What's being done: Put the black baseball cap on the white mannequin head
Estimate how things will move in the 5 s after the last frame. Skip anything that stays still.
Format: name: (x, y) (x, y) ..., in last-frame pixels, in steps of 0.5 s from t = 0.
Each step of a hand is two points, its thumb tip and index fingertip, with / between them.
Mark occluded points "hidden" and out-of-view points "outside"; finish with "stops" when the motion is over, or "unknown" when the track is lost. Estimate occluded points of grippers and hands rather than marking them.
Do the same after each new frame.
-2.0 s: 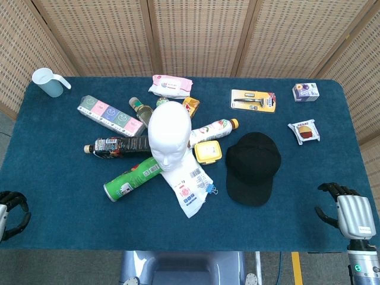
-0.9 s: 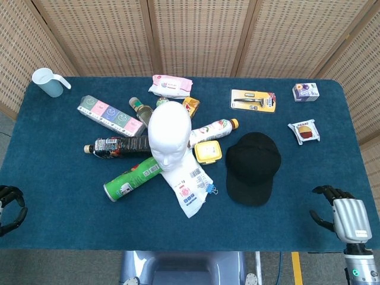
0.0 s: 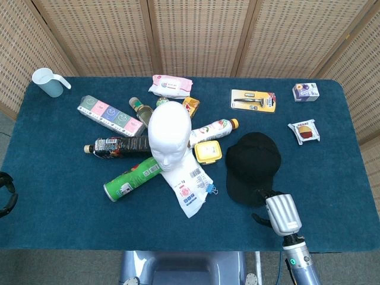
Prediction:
black baseball cap: (253, 168) (253, 168) (253, 168) (253, 168) (253, 166) (257, 154) (259, 141) (261, 135) (259, 132) (256, 121) (247, 111)
left robot hand: (16, 195)/(13, 191) (14, 195)/(11, 192) (12, 197)/(9, 194) (11, 198)/(8, 195) (11, 198)/(8, 196) (10, 199)/(7, 196) (7, 200)/(4, 197) (3, 201)/(0, 198) (1, 202)/(0, 199) (4, 202)/(1, 199) (9, 202)/(7, 200)
right robot hand: (252, 215)/(255, 191) (246, 210)/(248, 188) (245, 207)/(247, 186) (247, 202)/(248, 185) (249, 198)/(251, 182) (257, 186)/(258, 171) (261, 168)/(262, 153) (263, 156)/(265, 142) (264, 153)/(267, 140) (268, 152)/(270, 136) (265, 147)/(268, 130)

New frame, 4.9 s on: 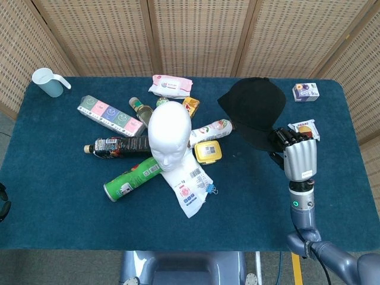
black baseball cap: (253, 112) (221, 106) (209, 99) (197, 97) (185, 101) (180, 111) (175, 121) (171, 128) (167, 134) (172, 140) (172, 140)
left robot hand: (9, 202)/(7, 199) (9, 204)/(7, 201) (9, 206)/(7, 203) (9, 207)/(7, 205) (10, 208)/(7, 206) (12, 209)/(9, 207) stops
right robot hand: (270, 148)/(274, 131) (245, 143)/(245, 123) (230, 133)/(229, 114) (215, 127)/(213, 110) (202, 131)/(200, 115) (194, 144)/(190, 129) (186, 155)/(182, 140) (178, 163)/(173, 150) (170, 170)/(166, 157) (172, 172)/(166, 159) (183, 170)/(177, 154)

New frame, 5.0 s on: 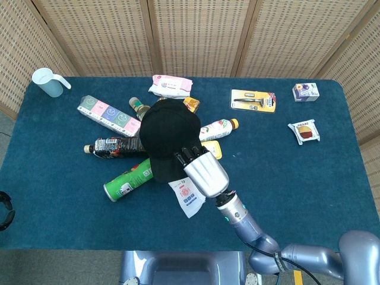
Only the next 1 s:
right robot hand: (183, 170)/(177, 154) (219, 163)/(213, 147) (259, 163)/(257, 152)

